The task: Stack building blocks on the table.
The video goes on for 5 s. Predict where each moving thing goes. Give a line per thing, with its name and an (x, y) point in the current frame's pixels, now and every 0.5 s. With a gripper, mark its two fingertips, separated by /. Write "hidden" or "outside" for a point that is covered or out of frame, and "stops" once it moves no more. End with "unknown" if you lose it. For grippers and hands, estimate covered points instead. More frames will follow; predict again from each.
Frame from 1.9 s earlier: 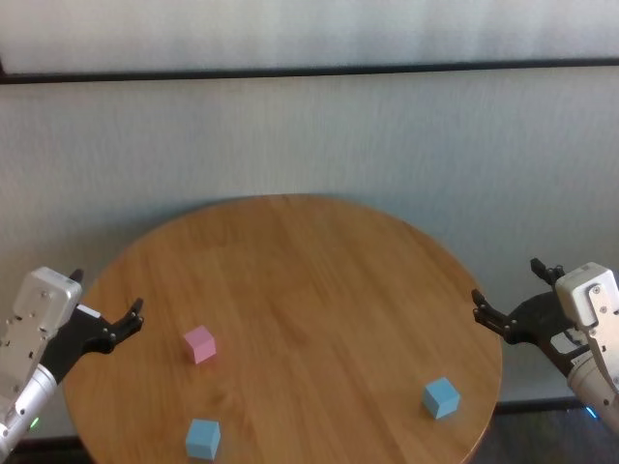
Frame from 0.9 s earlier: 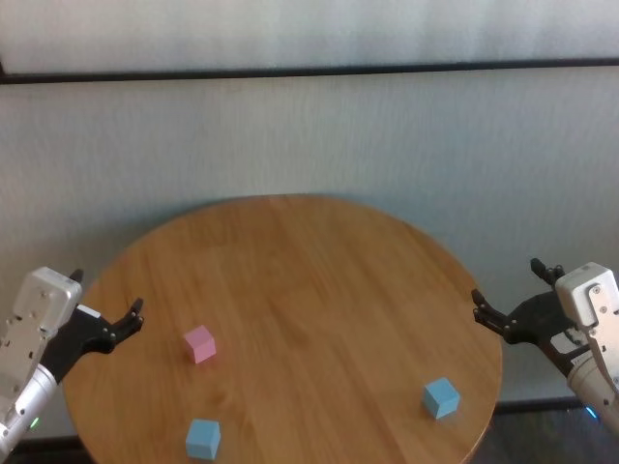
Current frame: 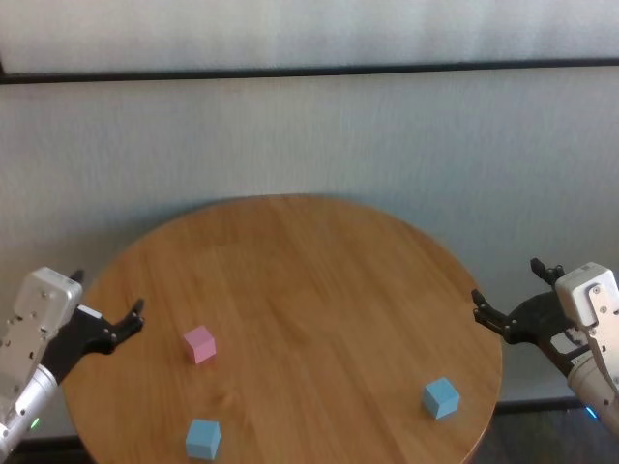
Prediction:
robot's left gripper: (87, 269)/(141, 299) (99, 290)/(150, 318) (121, 319)/(166, 351) (145, 349)/(189, 382) (161, 368)/(208, 399) (161, 379)/(211, 410) (170, 383)/(222, 413) (169, 393)/(221, 422) (170, 400)/(222, 428) (177, 404)/(227, 432) (178, 404)/(227, 435)

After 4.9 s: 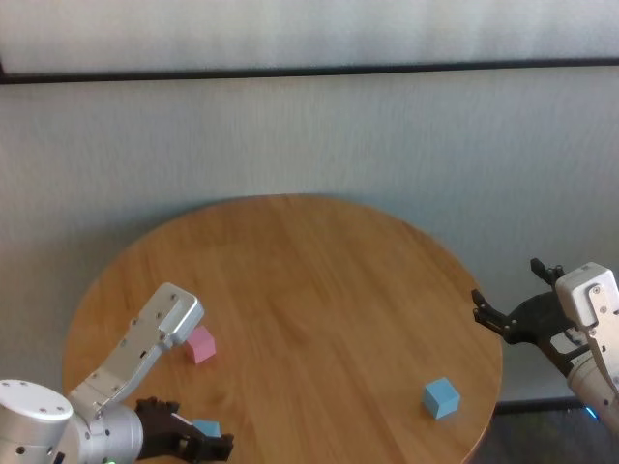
light blue cube: (203, 439) (203, 439) (203, 439) (203, 439) (203, 438) (201, 437) (195, 432) (189, 426) (189, 408) (212, 371) (234, 360)
robot's left gripper: (178, 404)/(228, 435) (177, 406)/(227, 436) (176, 406)/(226, 435) (172, 406)/(223, 435) (170, 403)/(220, 432) (170, 403)/(218, 430) (176, 407)/(211, 427) (181, 408)/(203, 420) (182, 378)/(201, 391) (209, 342)/(226, 357) (246, 329)/(262, 346)

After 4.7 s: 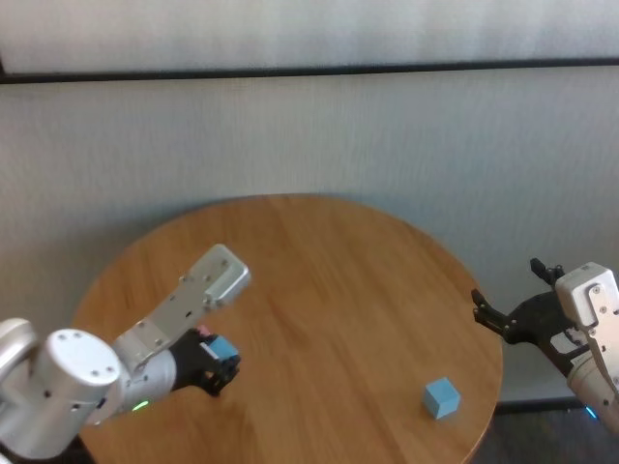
light blue cube: (221, 356) (243, 363) (266, 370) (284, 376) (282, 380) (279, 384) stops
robot's left gripper: (225, 334)/(241, 350) (258, 331)/(274, 348) (279, 346)/(294, 363) (283, 359)/(297, 376) (280, 361)/(294, 379) (276, 356)/(298, 383) (274, 344)/(307, 382) (244, 297)/(290, 330) (132, 244)/(191, 260) (87, 231)/(150, 244) (93, 232)/(156, 245)
robot's right gripper: (476, 292)/(530, 265) (476, 292)/(530, 265) (476, 292)/(530, 265) (476, 292)/(530, 265) (476, 292)/(530, 265) (476, 292)/(530, 265) (476, 292)/(530, 265) (476, 292)/(530, 265) (476, 292)/(530, 265) (472, 295)/(526, 269) (444, 317)/(496, 296)

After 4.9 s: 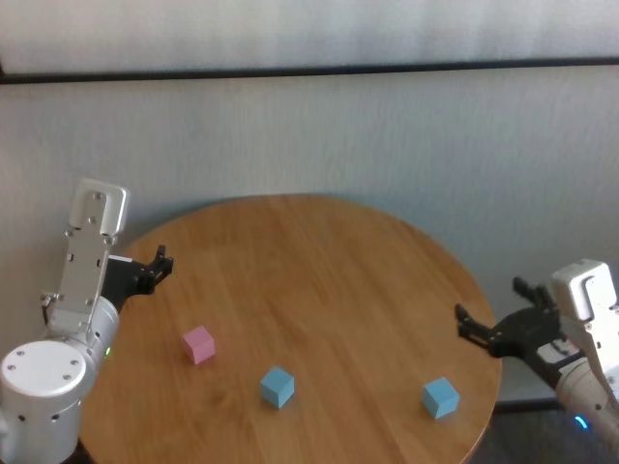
light blue cube: (441, 397) (441, 397) (441, 397) (441, 397) (441, 397) (441, 397) (441, 397) (441, 397) (442, 397) (433, 382) (423, 367)
robot's right gripper: (452, 310)/(504, 288) (418, 346)/(469, 328) (413, 375)/(463, 356) (417, 388)/(466, 366) (412, 392)/(460, 369) (409, 395)/(457, 372) (408, 396)/(456, 373) (410, 394)/(454, 373) (417, 390)/(446, 376) (421, 386)/(440, 377) (407, 365)/(424, 356)

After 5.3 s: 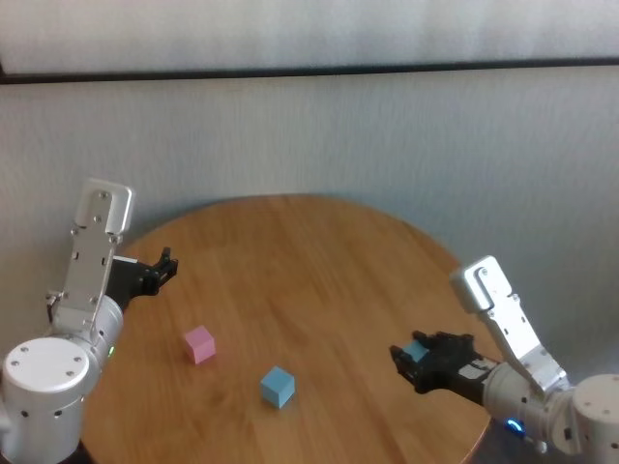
light blue cube: (418, 358) (360, 353) (311, 350) (285, 355) (278, 364) (284, 367) (282, 369) (278, 370) stops
robot's right gripper: (384, 354)/(400, 343) (326, 350)/(341, 336) (280, 351)/(293, 335) (259, 360)/(270, 343) (256, 369)/(267, 352) (260, 371)/(270, 354) (257, 373)/(268, 356) (255, 373)/(266, 356) (253, 372)/(264, 355) (251, 375)/(266, 352) (242, 365)/(268, 327)

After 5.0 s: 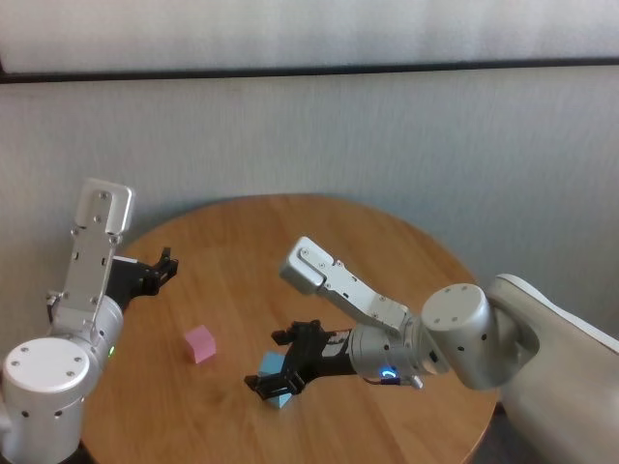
robot's left gripper: (97, 233)/(160, 246) (97, 233)/(160, 246) (97, 233)/(160, 246) (97, 233)/(160, 246) (97, 233)/(160, 246) (99, 234)/(161, 247) (103, 246)/(164, 261) (129, 262)/(185, 284) (152, 286)/(200, 314) (159, 301)/(203, 333) (171, 303)/(212, 335)
robot's right gripper: (242, 365)/(268, 327) (253, 296)/(290, 253) (310, 222)/(357, 187) (336, 201)/(386, 168) (334, 203)/(384, 170) stops

